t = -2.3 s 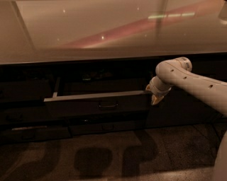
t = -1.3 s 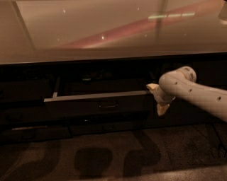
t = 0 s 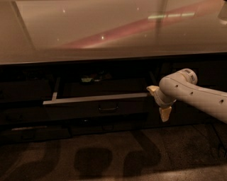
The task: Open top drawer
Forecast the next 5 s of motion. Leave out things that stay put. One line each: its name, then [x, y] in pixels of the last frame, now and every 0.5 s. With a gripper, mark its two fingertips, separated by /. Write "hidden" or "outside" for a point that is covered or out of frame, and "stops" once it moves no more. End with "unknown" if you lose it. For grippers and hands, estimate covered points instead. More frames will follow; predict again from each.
robot gripper: [147, 88]/[164, 122] [146, 86]/[163, 120] [143, 82]/[160, 116] [141, 70]/[159, 108] [139, 58]/[158, 100] [144, 52]/[155, 95] [150, 45]/[153, 90] [148, 48]/[151, 87] [147, 58]/[149, 78] [147, 66]/[147, 71] [146, 67]/[146, 71]

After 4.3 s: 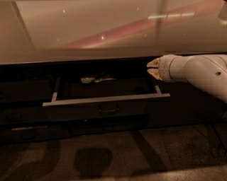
robot gripper: [147, 66]/[148, 70] [146, 67]/[147, 71] [146, 68]/[146, 71] [145, 69]/[145, 71] [145, 71]/[145, 74] [146, 76]/[147, 78] [144, 78]/[145, 81] [138, 81]/[139, 84] [138, 82]/[139, 85] [138, 86]/[139, 89] [137, 90]/[138, 93]

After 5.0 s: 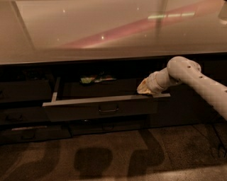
dark gray drawer: [105, 88] [105, 93] [105, 97] [106, 101] [106, 105] [106, 110] [106, 112] [106, 112] [106, 112] [107, 115] [107, 117]
green chip bag: [98, 76] [97, 80] [96, 84] [96, 88] [97, 92] [97, 97] [97, 99] [97, 99] [97, 99] [97, 101] [97, 104]
robot gripper: [137, 90]/[138, 93] [137, 95]/[138, 99] [138, 101]/[139, 105] [137, 100]/[141, 112] [137, 93]/[147, 118] [141, 94]/[151, 128] [146, 96]/[155, 132] [149, 97]/[157, 132] [149, 97]/[157, 131] [151, 98]/[159, 134] [152, 99]/[160, 137]

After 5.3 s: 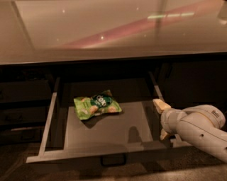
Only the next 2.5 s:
dark gray drawer: [107, 119] [107, 121] [108, 124] stops
green chip bag: [97, 105] [97, 108] [98, 110] stops
robot gripper: [153, 100]/[161, 139] [154, 103]/[163, 143] [155, 107]/[164, 147] [158, 106]/[164, 146] [162, 97]/[162, 138] [166, 89]/[159, 130]

